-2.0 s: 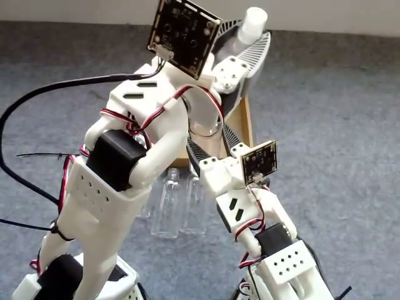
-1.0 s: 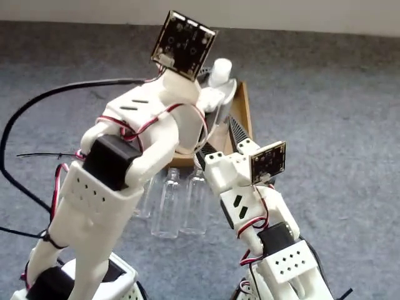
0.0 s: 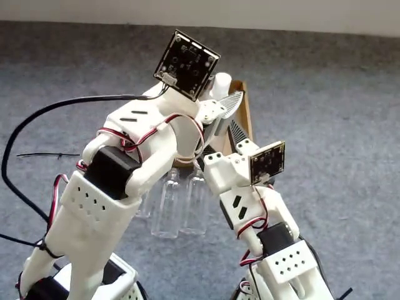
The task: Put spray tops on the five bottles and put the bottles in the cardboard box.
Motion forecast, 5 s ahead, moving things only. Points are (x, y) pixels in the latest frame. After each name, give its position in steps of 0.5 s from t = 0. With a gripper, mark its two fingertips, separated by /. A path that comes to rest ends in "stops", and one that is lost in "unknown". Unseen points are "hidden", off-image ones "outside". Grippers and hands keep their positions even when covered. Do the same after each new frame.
white spray top: (217, 98) (212, 106) (212, 106) (212, 106) (212, 106) (211, 107) (207, 103) (196, 94) (185, 84) (178, 79) (178, 81)
clear plastic bottle: (216, 137) (212, 137) (212, 137) (212, 137) (211, 137) (211, 137) (207, 133) (198, 120) (188, 108) (182, 101) (182, 103)
left gripper: (212, 76)/(242, 91) (208, 46)/(241, 62) (205, 48)/(230, 59) (202, 50)/(219, 56) (206, 67)/(217, 70) (193, 81)/(204, 85) (154, 100)/(165, 102) (134, 128)/(144, 130) (113, 157)/(124, 159) (101, 174)/(111, 176) (101, 174)/(111, 176)
right gripper: (195, 126)/(228, 114) (191, 125)/(223, 112) (191, 125)/(222, 112) (191, 124)/(222, 112) (190, 125)/(222, 114) (191, 124)/(221, 112) (187, 120)/(217, 108) (179, 109)/(206, 98) (170, 98)/(195, 88) (165, 92)/(189, 82) (166, 94)/(190, 83)

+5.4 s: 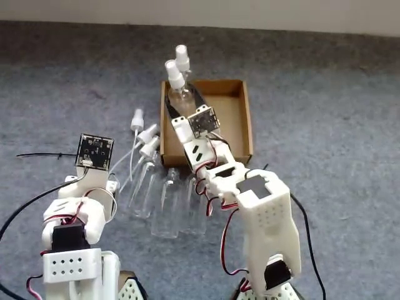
white spray top: (177, 82) (182, 85) (186, 87) (190, 89) (191, 89) (195, 87) stops
clear plastic bottle: (182, 104) (186, 106) (189, 108) (192, 109) stops
clear plastic bottle: (196, 201) (196, 201) (196, 201) (196, 201) (196, 201) (196, 201) (196, 201) (202, 201) (209, 200) (216, 200) hidden
left gripper: (101, 174)/(111, 176) (101, 174)/(111, 176) (101, 174)/(111, 176) (101, 174)/(111, 176) (101, 174)/(111, 176) (101, 174)/(111, 176) (101, 174)/(111, 176) (101, 174)/(112, 176) (102, 174)/(112, 176) (102, 174)/(112, 176) (91, 168)/(104, 170)
right gripper: (166, 95)/(190, 84) (170, 97)/(195, 86) (173, 99)/(199, 87) (176, 102)/(205, 89) (180, 107)/(214, 94) (180, 101)/(217, 88) (178, 107)/(216, 94) (184, 131)/(220, 119) (193, 159)/(225, 149) (201, 187)/(230, 178) (297, 186)/(324, 189)

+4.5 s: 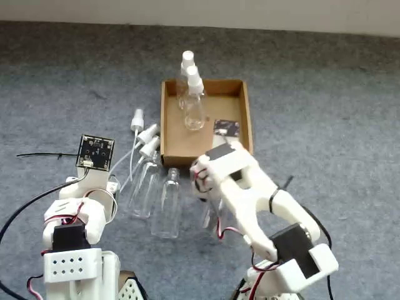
white spray top: (136, 134) (136, 134) (136, 134) (136, 134) (135, 134) (125, 132) (112, 129) (110, 129) (110, 129) (111, 130) (113, 131)
left gripper: (102, 174)/(112, 176) (91, 168)/(104, 170) (98, 133)/(115, 135) (113, 113)/(133, 115) (127, 121)/(142, 123) (121, 118)/(134, 120) (109, 112)/(122, 115) (107, 112)/(121, 114) (107, 112)/(120, 114) (107, 113)/(121, 116) (109, 113)/(122, 117)
right gripper: (201, 187)/(230, 178) (297, 186)/(324, 189) (318, 183)/(345, 186) (319, 183)/(347, 183) (317, 186)/(345, 184) (315, 187)/(346, 183) (314, 182)/(343, 180) (312, 180)/(339, 178) (312, 183)/(340, 179) (317, 180)/(341, 174) (323, 179)/(351, 175)

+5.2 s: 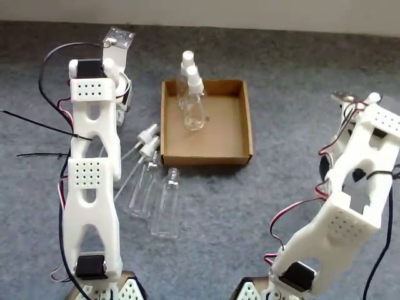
clear plastic bottle: hidden hidden hidden hidden (327, 172) (327, 172) (328, 174) (329, 175) (330, 178) (333, 181) hidden
white spray top: (113, 131) (114, 131) (114, 131) (114, 131) (114, 131) (114, 131) (113, 130) (113, 131) (108, 130) (101, 128) (102, 128)
left gripper: (110, 113)/(123, 117) (112, 115)/(125, 119) (112, 115)/(125, 119) (112, 115)/(126, 120) (113, 115)/(127, 120) (112, 114)/(125, 118) (110, 113)/(123, 117) (110, 116)/(123, 119) (107, 115)/(120, 119) (101, 113)/(115, 116) (102, 113)/(116, 116)
right gripper: (326, 181)/(357, 179) (309, 208)/(340, 208) (307, 202)/(337, 200) (306, 185)/(336, 184) (305, 160)/(335, 161) (302, 164)/(331, 163) (309, 168)/(337, 166) (311, 173)/(338, 171) (315, 182)/(342, 180) (318, 194)/(345, 194) (310, 207)/(342, 208)

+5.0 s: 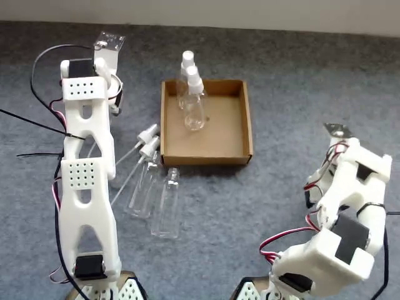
clear plastic bottle: hidden hidden hidden (248, 144) (232, 160) (228, 165) (227, 167) (228, 167) (229, 167) (234, 166) (241, 164)
white spray top: (102, 128) (100, 126) (100, 116) (145, 98) (222, 75) (248, 78) (258, 85) (261, 80) (267, 75) (255, 98) (234, 136)
left gripper: (102, 113)/(116, 116) (101, 110)/(115, 113) (103, 91)/(119, 94) (147, 63)/(167, 68) (231, 38)/(252, 48) (261, 43)/(281, 53) (274, 51)/(293, 62) (276, 45)/(296, 58) (284, 40)/(303, 52) (269, 66)/(287, 79) (237, 108)/(255, 120)
right gripper: (310, 207)/(342, 208) (308, 196)/(332, 197) (296, 166)/(320, 167) (230, 135)/(260, 127) (211, 153)/(240, 139) (206, 158)/(237, 144) (206, 161)/(238, 147) (206, 161)/(238, 146) (207, 161)/(239, 147) (212, 158)/(244, 143) (218, 154)/(249, 137)

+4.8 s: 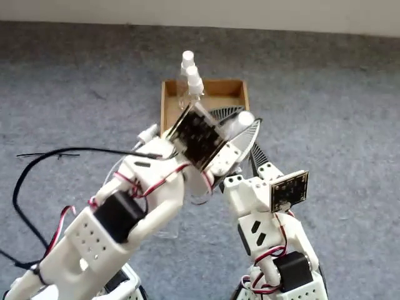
clear plastic bottle: (241, 164) (241, 162) (240, 156) (222, 141) (189, 128) (183, 127) (182, 132) (185, 135) (188, 137) stops
white spray top: (235, 134) (233, 139) (231, 139) (217, 125) (188, 109) (182, 108) (181, 113) (184, 116) (187, 119) (190, 120) (193, 120)
left gripper: (244, 107)/(261, 119) (227, 110)/(246, 122) (156, 114)/(184, 123) (62, 135)/(99, 139) (55, 167)/(86, 171) (57, 169)/(88, 173) stops
right gripper: (219, 155)/(251, 138) (216, 153)/(246, 136) (214, 143)/(242, 127) (199, 123)/(228, 112) (170, 112)/(198, 103) (164, 112)/(191, 105) (166, 119)/(190, 111) (169, 123)/(198, 113) (171, 127)/(205, 114) (171, 129)/(207, 116) (171, 131)/(209, 118)

